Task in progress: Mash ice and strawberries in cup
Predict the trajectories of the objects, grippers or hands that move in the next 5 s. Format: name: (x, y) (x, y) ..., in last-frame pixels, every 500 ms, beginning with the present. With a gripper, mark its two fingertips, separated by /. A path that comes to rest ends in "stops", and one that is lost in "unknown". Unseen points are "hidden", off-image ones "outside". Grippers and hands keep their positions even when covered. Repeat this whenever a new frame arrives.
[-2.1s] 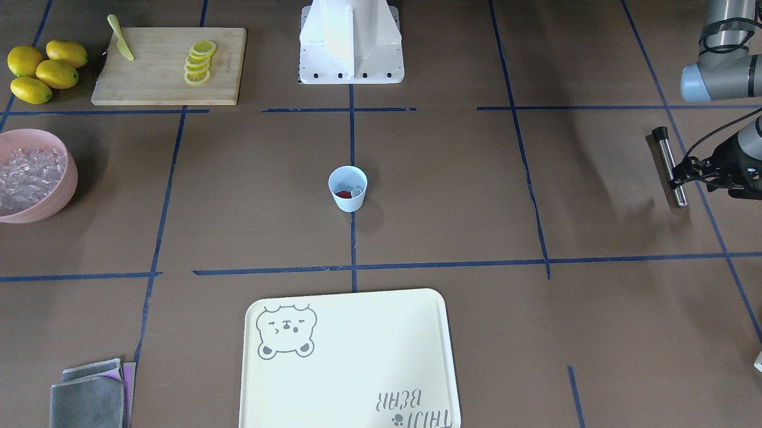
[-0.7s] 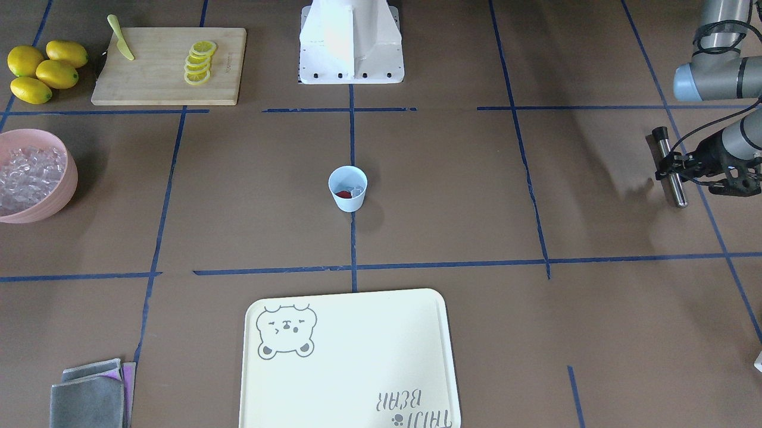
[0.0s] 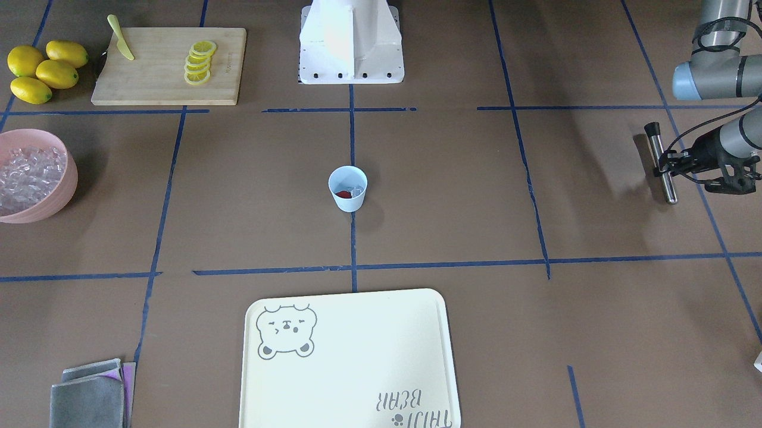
steel muddler with black tip: (662, 163) (615, 159) (543, 149) (419, 130) (355, 132) (344, 148) (348, 159) (346, 162) (343, 165) stops
robot's left gripper: (666, 174)/(655, 173) (638, 173)/(626, 170) (532, 165)/(519, 157) (404, 135)/(393, 122) (344, 141)/(333, 129) (345, 156)/(334, 146) (346, 163)/(335, 153) (339, 164)/(328, 155) stops

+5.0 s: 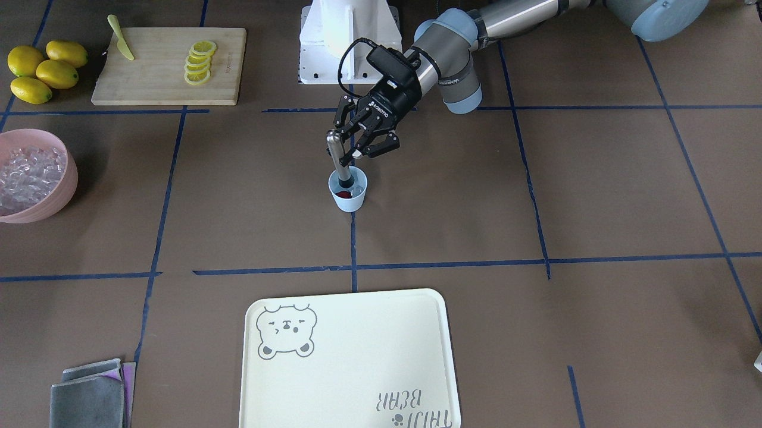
steel muddler with black tip: (339, 160) (345, 123) (378, 107) (471, 139) (562, 168) (639, 174) (687, 177) (692, 175) (690, 176) (686, 177) (682, 177)
robot's left gripper: (338, 165)/(327, 156) (327, 130)/(315, 120) (364, 108)/(351, 99) (454, 153)/(440, 146) (574, 180)/(560, 175) (667, 189)/(655, 186) (699, 186)/(687, 185) (700, 185)/(688, 185) (694, 186)/(682, 186) (690, 188)/(679, 188) (686, 187)/(674, 187)

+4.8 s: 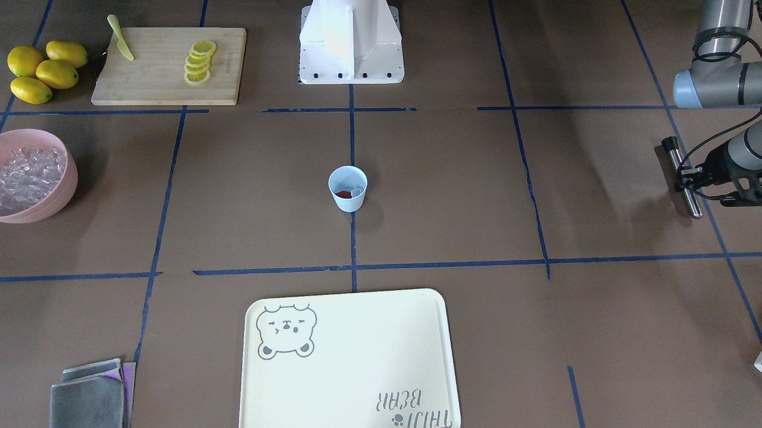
robot's left gripper: (689, 188)/(677, 188) (685, 186)/(673, 186) (687, 186)/(672, 186) (700, 183)/(664, 182) (703, 162)/(666, 157) (747, 149)/(709, 140) outside/(741, 129) outside/(760, 115) outside outside outside

